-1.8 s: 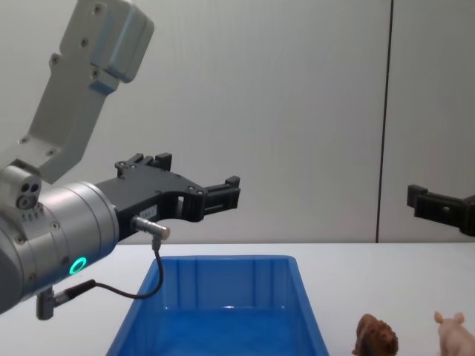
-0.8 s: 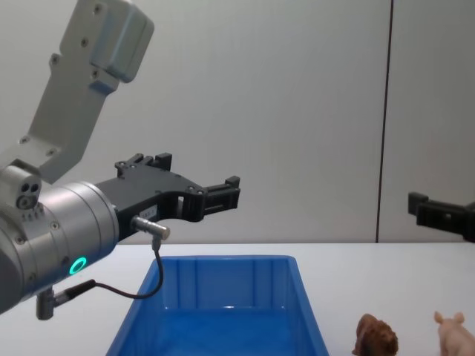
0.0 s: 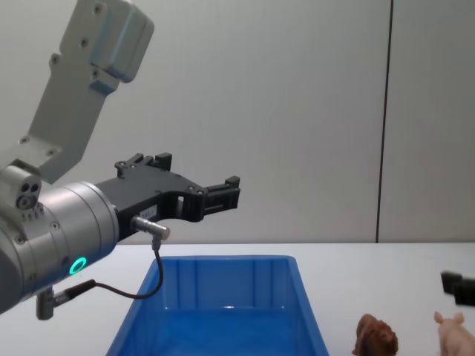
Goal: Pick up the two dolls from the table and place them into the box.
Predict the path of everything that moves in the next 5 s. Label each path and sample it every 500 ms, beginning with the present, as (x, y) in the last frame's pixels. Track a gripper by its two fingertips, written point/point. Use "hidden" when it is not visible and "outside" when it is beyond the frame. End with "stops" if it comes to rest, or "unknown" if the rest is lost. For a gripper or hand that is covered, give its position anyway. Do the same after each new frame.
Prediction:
pink toy pig: (457, 343) (457, 343) (457, 343) (455, 340) (441, 295) (415, 236) (332, 207) (223, 315) (203, 343) stops
right gripper: (449, 282)/(474, 263) (455, 339)/(474, 317) outside outside outside (409, 256)/(444, 249) (327, 226)/(359, 219) (253, 243)/(295, 229) (256, 254)/(308, 235) (288, 276)/(344, 254) (326, 307)/(383, 284)

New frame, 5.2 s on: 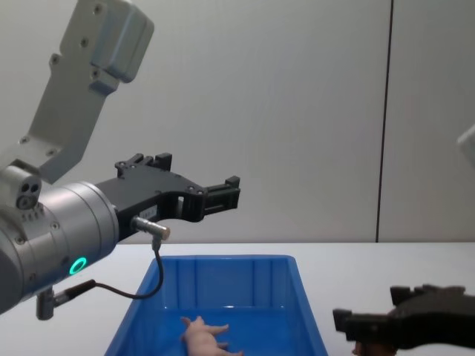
brown toy lion: (376, 340) (373, 327) (370, 314) (356, 279) (321, 231) (264, 265) (208, 298) (185, 311) stops
left gripper: (165, 160)/(234, 185) (165, 160)/(234, 185) (165, 160)/(234, 185) (165, 160)/(234, 185) (165, 160)/(234, 185) (165, 160)/(234, 185) (165, 160)/(234, 185) (164, 160)/(233, 185) (135, 167)/(206, 193) (65, 194)/(137, 221) (0, 261)/(59, 287)
right gripper: (341, 320)/(399, 296) (347, 316)/(397, 296) (353, 313)/(394, 296) (344, 284)/(381, 269) (318, 234)/(355, 216) (306, 249)/(351, 223) (295, 264)/(346, 231) (323, 279)/(377, 242) (355, 289)/(408, 251) (365, 292)/(419, 255) (368, 293)/(422, 255)

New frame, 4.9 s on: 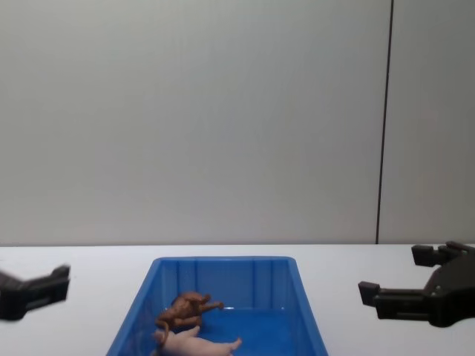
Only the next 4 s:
blue ball: hidden hidden hidden hidden hidden (58, 340) (108, 280) (182, 297) (241, 310)
left gripper: (0, 248)/(63, 275) (0, 309)/(41, 337) outside outside outside outside (91, 267)/(131, 278) (158, 221)/(212, 238) (211, 185)/(278, 205)

